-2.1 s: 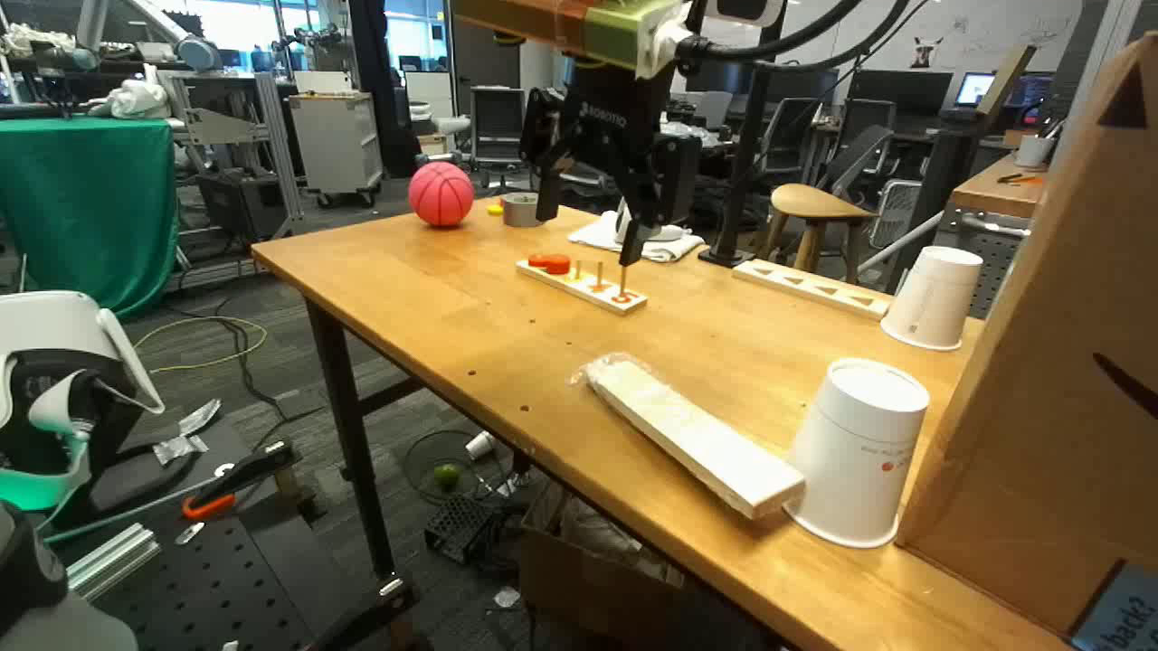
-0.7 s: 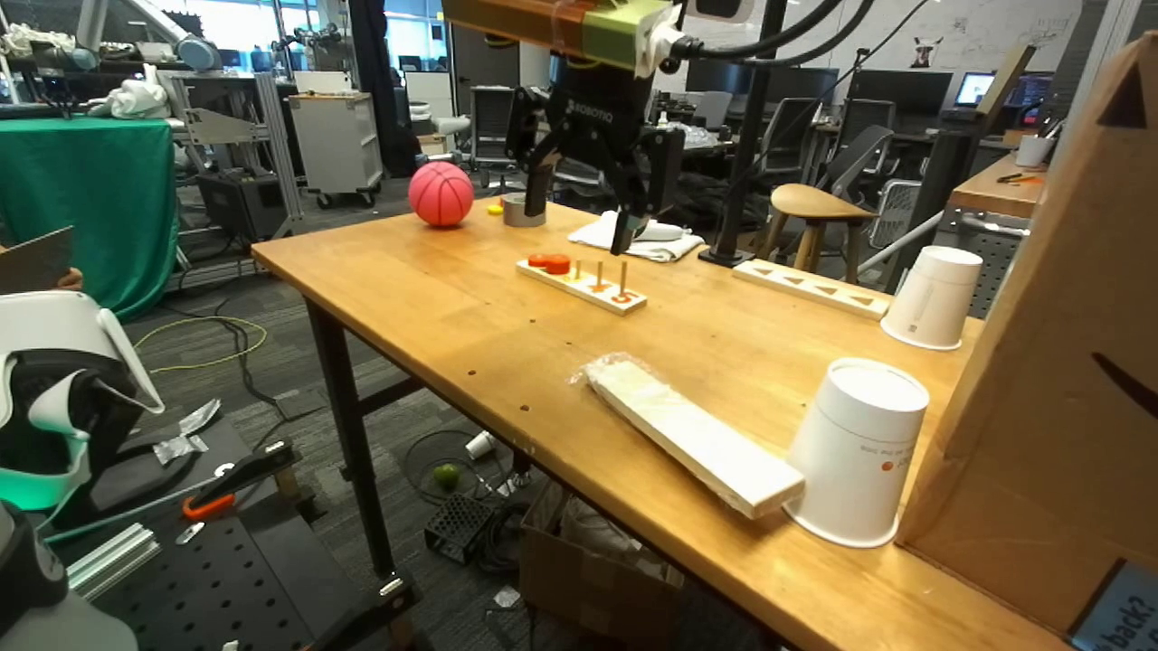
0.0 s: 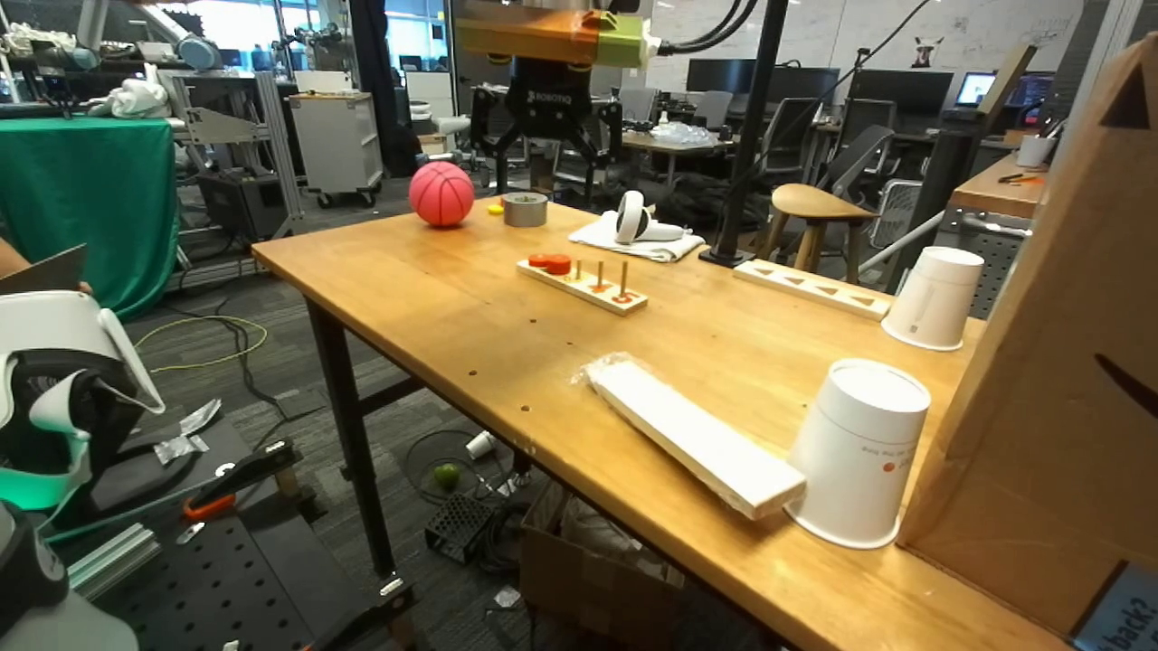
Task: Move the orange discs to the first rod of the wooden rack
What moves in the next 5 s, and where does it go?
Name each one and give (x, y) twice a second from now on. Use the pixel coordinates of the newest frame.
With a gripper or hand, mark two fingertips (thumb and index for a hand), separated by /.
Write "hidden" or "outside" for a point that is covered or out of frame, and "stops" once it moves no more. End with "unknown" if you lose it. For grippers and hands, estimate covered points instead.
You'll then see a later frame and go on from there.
human hand: (80, 282)/(80, 291) outside (36, 284)/(36, 289) (40, 280)/(38, 287) (45, 275)/(40, 284) (71, 267)/(62, 278) (78, 263)/(69, 274) stops
gripper: (585, 202)/(506, 195) (617, 193)/(549, 197) (625, 194)/(563, 201) (621, 190)/(565, 202) (599, 178)/(560, 194) (590, 175)/(564, 192) (566, 196)/(542, 207) (562, 194)/(541, 208) (572, 225)/(551, 239) (562, 248)/(540, 262) (579, 235)/(559, 254)

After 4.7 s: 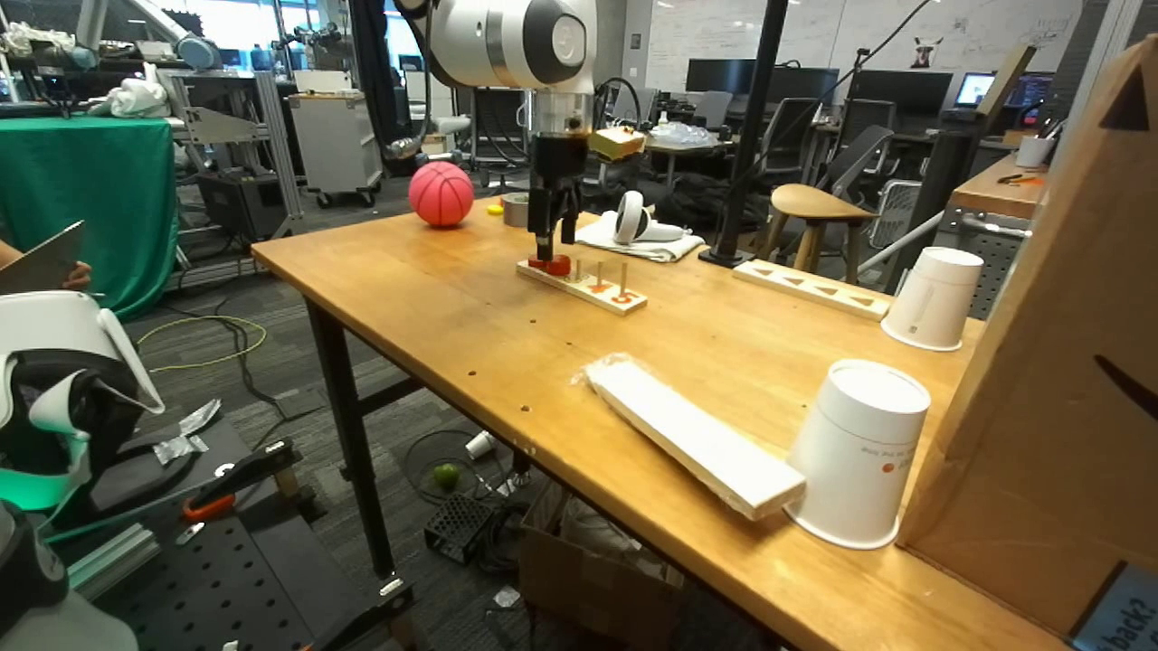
orange disc: (557, 260) (557, 260) (557, 260) (557, 260) (557, 260) (559, 260) (564, 260) (585, 244) (615, 237) (627, 245) (632, 252)
gripper: (568, 245)/(547, 260) (580, 240)/(560, 259) (574, 251)/(553, 267) (569, 248)/(549, 265) (567, 254)/(550, 268) (564, 262)/(554, 270) (568, 262)/(558, 269) (591, 244)/(580, 252) (623, 240)/(611, 247) (635, 248)/(622, 254) (637, 255)/(624, 262)

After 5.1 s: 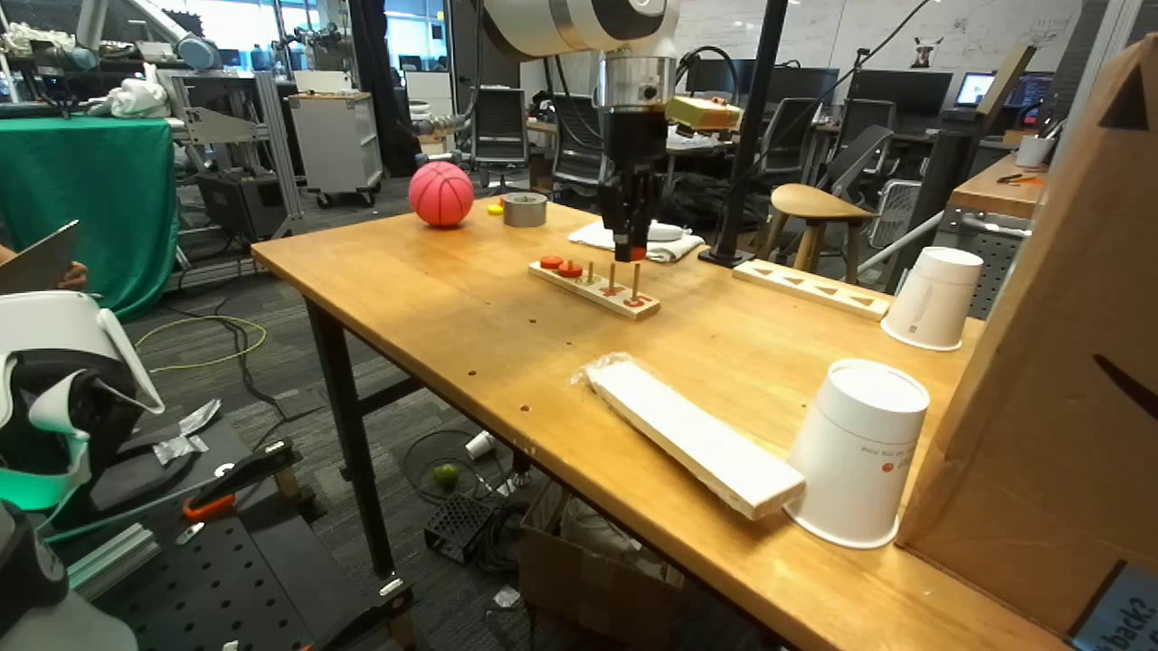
orange disc: (633, 253) (642, 255) (639, 258) (635, 260) (645, 263) (650, 265) stops
gripper: (638, 256)/(625, 262) (649, 257)/(637, 264) (641, 263)/(628, 270) (640, 263)/(627, 270) (650, 266)/(636, 273) (657, 269)/(643, 276) (660, 269)/(646, 277) (670, 268)/(656, 276) (656, 264)/(641, 272) (654, 267)/(639, 274) (665, 262)/(649, 270)

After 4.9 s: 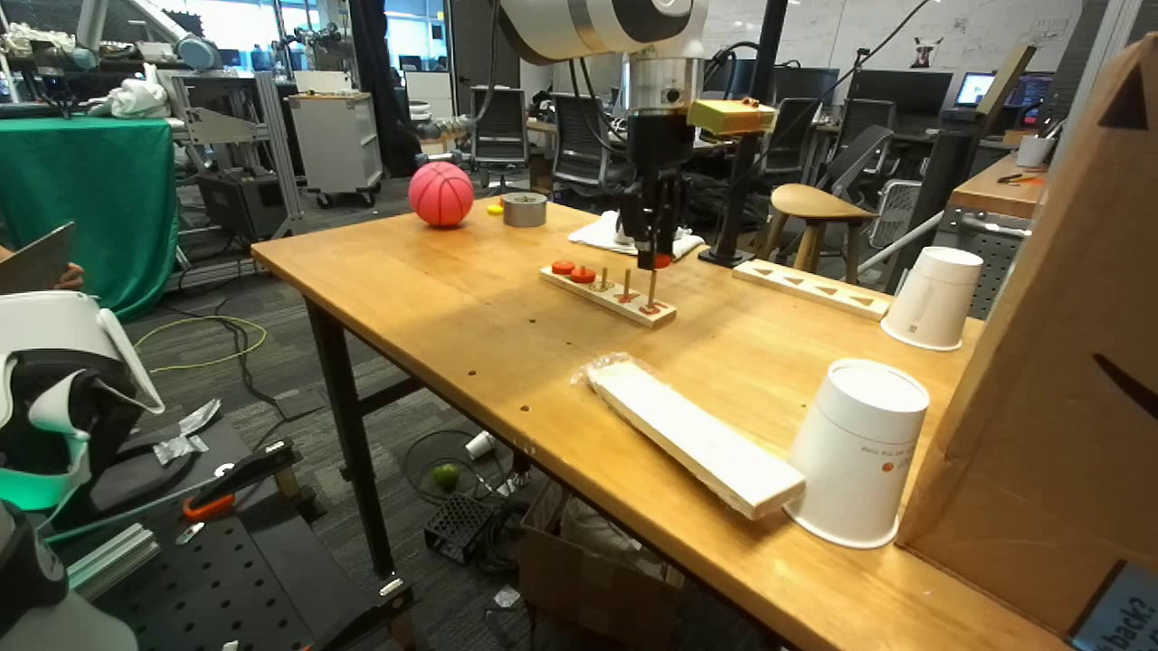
orange disc: (657, 260) (655, 264) (655, 265) (655, 266) (655, 266) (655, 266) (656, 272) (658, 274) (655, 295) (653, 306) (653, 306)
gripper: (664, 263)/(648, 271) (662, 266)/(646, 273) (661, 270)/(645, 278) (661, 269)/(645, 277) (661, 270)/(645, 277) (661, 270)/(646, 277) (662, 272)/(647, 280) (665, 277)/(650, 285) (677, 240)/(652, 256) (604, 172)/(581, 193) (590, 209)/(567, 228)

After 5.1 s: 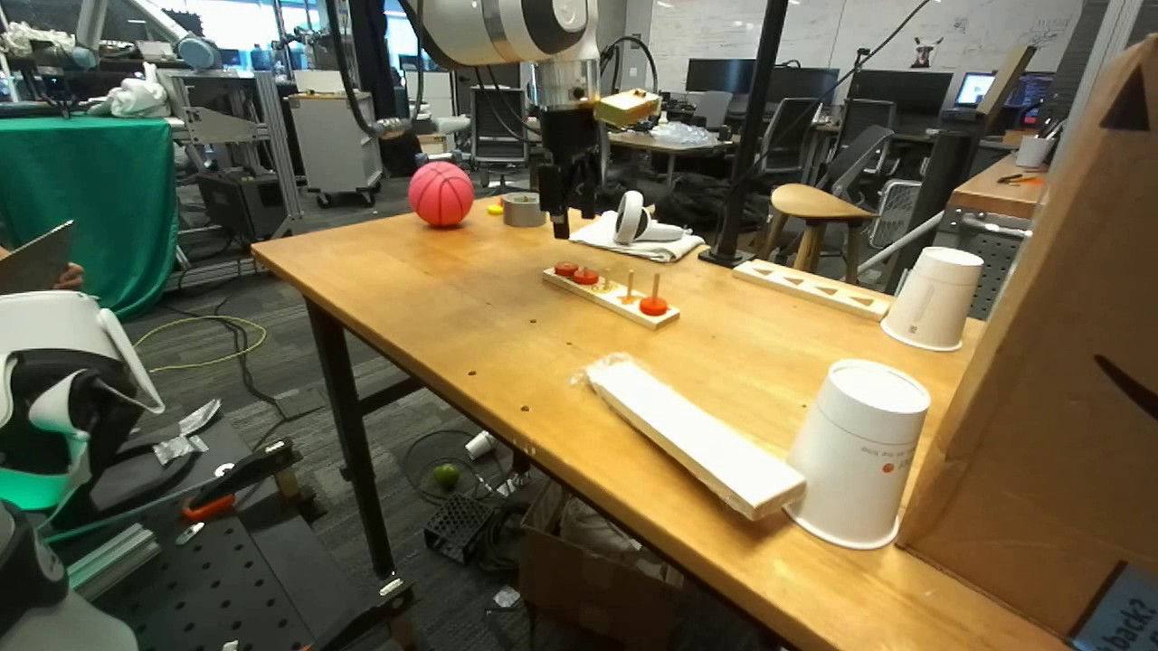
gripper: (588, 219)/(564, 238) (587, 247)/(561, 264) (607, 259)/(579, 276) (611, 256)/(583, 273) (605, 261)/(573, 277) (605, 262)/(572, 278) (603, 262)/(570, 278) (602, 265)/(570, 281) (593, 275)/(577, 283) (591, 274)/(577, 282) (601, 260)/(587, 268)

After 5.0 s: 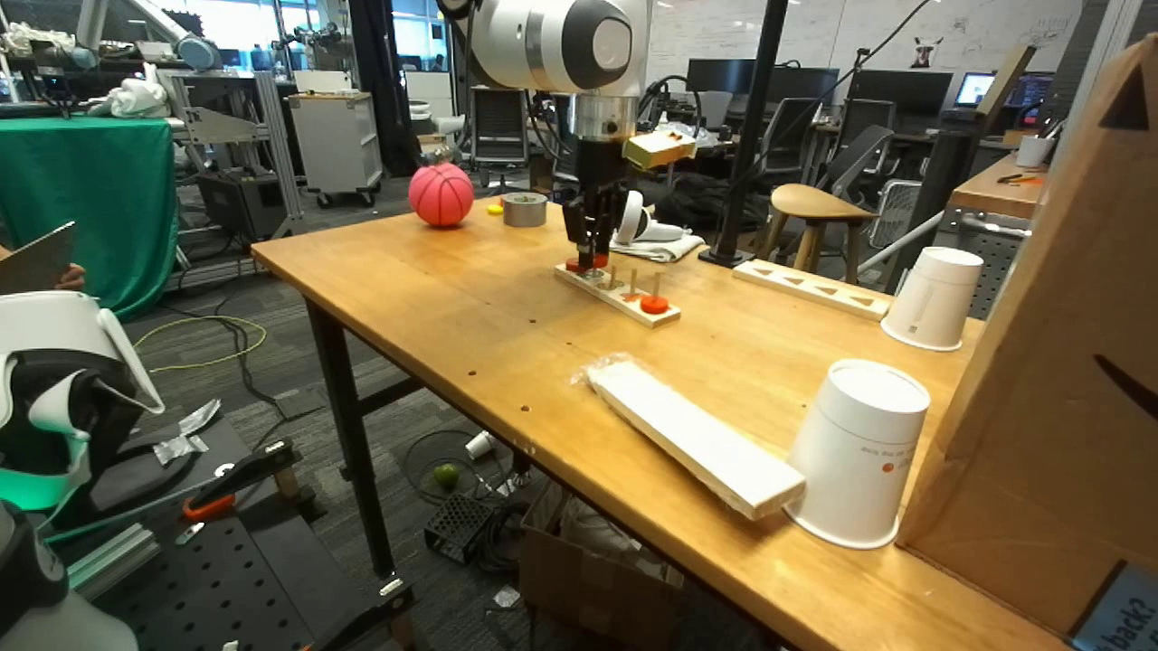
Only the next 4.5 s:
orange disc: (595, 260) (615, 250) (634, 240) (644, 246) (653, 255) (658, 262) (657, 266) (656, 272) (655, 291) (655, 297)
gripper: (601, 260)/(587, 268) (621, 247)/(608, 255) (642, 242)/(628, 249) (649, 247)/(634, 253) (659, 258)/(643, 264) (663, 267)/(646, 273) (662, 269)/(646, 275) (665, 270)/(648, 277) (664, 276)/(647, 282) (660, 203)/(630, 222)

